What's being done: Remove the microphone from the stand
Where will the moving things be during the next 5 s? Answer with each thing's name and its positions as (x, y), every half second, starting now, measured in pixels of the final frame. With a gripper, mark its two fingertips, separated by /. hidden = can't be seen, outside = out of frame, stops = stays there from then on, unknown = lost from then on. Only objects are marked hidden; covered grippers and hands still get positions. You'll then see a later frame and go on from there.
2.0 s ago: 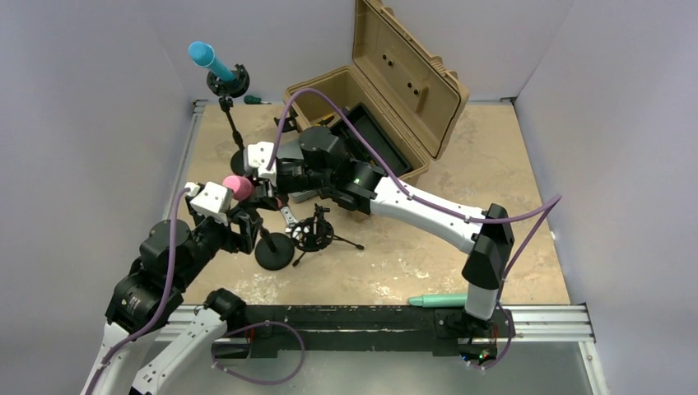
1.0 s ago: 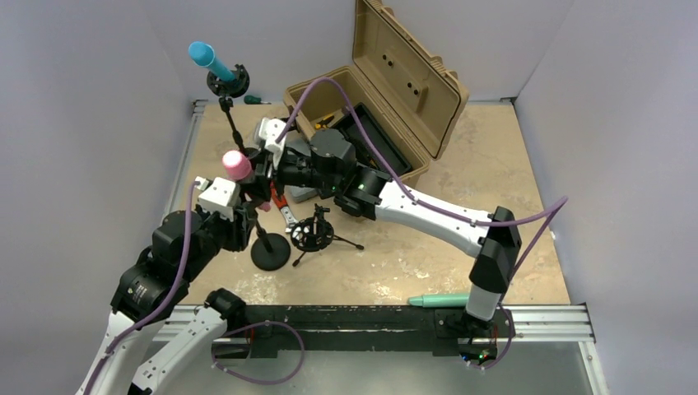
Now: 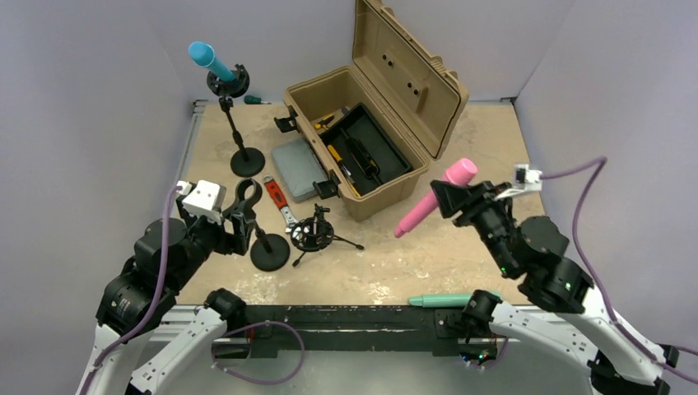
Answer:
pink microphone: (436, 197) (410, 232) (410, 244) (410, 251) (401, 240) (386, 230) stops
robot's left gripper: (222, 210)/(253, 220) (206, 204)/(240, 214) (222, 196)/(251, 202) (241, 198)/(254, 200) (253, 188)/(262, 190) (260, 197)/(262, 198) (241, 194)/(274, 200) (197, 109)/(239, 99) (198, 62)/(235, 49) (193, 61)/(222, 50) (191, 53)/(210, 47)
robot's right gripper: (433, 180)/(444, 180) (410, 222)/(420, 228) (424, 223)/(431, 232) (425, 231)/(432, 241) (422, 221)/(438, 240) (426, 211)/(441, 229) (412, 210)/(436, 221) (404, 202)/(429, 200) (406, 203)/(431, 198) (407, 201)/(433, 196) (413, 198)/(439, 193)

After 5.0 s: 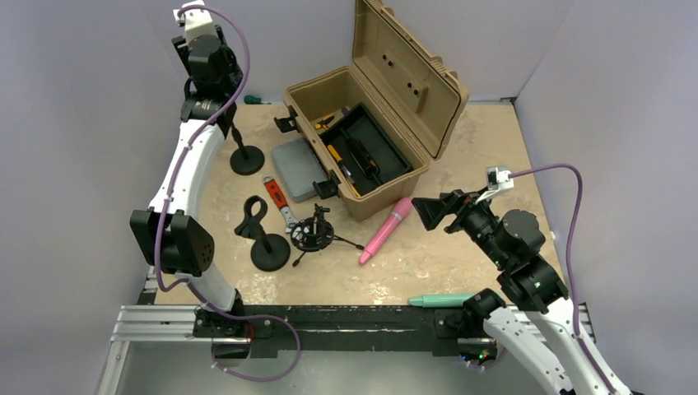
blue microphone: hidden (172, 32) (290, 135) (331, 206) (349, 238) (358, 240) (410, 236) (421, 251) (418, 244) stops
robot's left gripper: (191, 53)/(210, 47) (149, 29)/(171, 18) (279, 125)/(289, 125) (332, 197)/(338, 202) (345, 219)/(352, 224) (342, 206)/(359, 221) (250, 175)/(284, 189) (229, 175)/(269, 183) (205, 125)/(245, 114) (210, 72)/(222, 58) (210, 97)/(223, 87)
robot's right gripper: (413, 198)/(439, 193) (408, 199)/(434, 193) (389, 221)/(401, 198) (347, 247)/(351, 224) (339, 243)/(341, 234) (348, 244)/(349, 239) (403, 226)/(408, 230) (419, 249)/(426, 256) (411, 236)/(422, 248) (402, 221)/(425, 241) (406, 208)/(429, 226)

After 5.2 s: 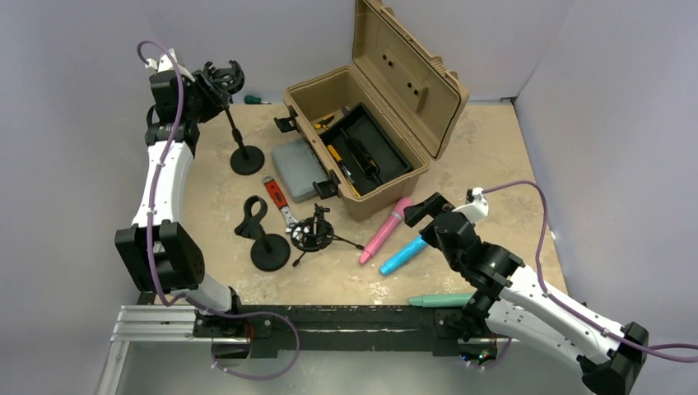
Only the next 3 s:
black round-base stand with shock mount: (233, 118) (233, 118) (233, 118) (235, 121) (237, 128) stops
robot's left gripper: (214, 102)/(225, 96) (211, 104)/(222, 97) (211, 101)/(223, 93) (217, 103)/(223, 98) (226, 122)/(232, 118) (218, 140)/(238, 123) (225, 123)/(254, 115)
robot's right gripper: (407, 208)/(430, 225) (407, 208)/(431, 225) (406, 208)/(430, 225) (403, 207)/(428, 223) (401, 207)/(426, 223) (398, 200)/(426, 212) (430, 168)/(460, 176)

